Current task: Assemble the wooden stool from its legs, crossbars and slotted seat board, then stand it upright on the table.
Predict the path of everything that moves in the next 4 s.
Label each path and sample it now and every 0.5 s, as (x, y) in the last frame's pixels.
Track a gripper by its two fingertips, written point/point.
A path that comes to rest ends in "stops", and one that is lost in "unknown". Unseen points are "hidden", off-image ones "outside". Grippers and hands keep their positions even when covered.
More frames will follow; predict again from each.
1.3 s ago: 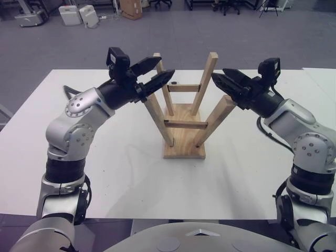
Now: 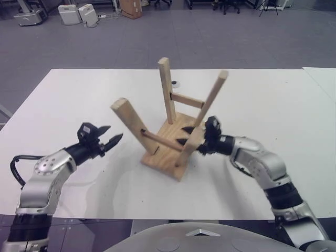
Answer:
wooden stool: (172, 126) (175, 130) (181, 126) (183, 115) (180, 116) (179, 119) (179, 119) (180, 116) (181, 113)
left gripper: (110, 127)/(123, 134) (123, 139)/(134, 150) (124, 142)/(136, 152) (123, 137)/(138, 143) (118, 135)/(131, 144) (126, 134)/(136, 147) (143, 129)/(151, 142) (143, 115)/(150, 117) (143, 100)/(149, 93)
right gripper: (181, 129)/(176, 140) (199, 123)/(195, 131) (223, 136)/(215, 143) (234, 141)/(222, 148) (240, 137)/(230, 148) (233, 136)/(224, 149) (217, 131)/(209, 144) (219, 114)/(212, 116) (221, 96)/(215, 88)

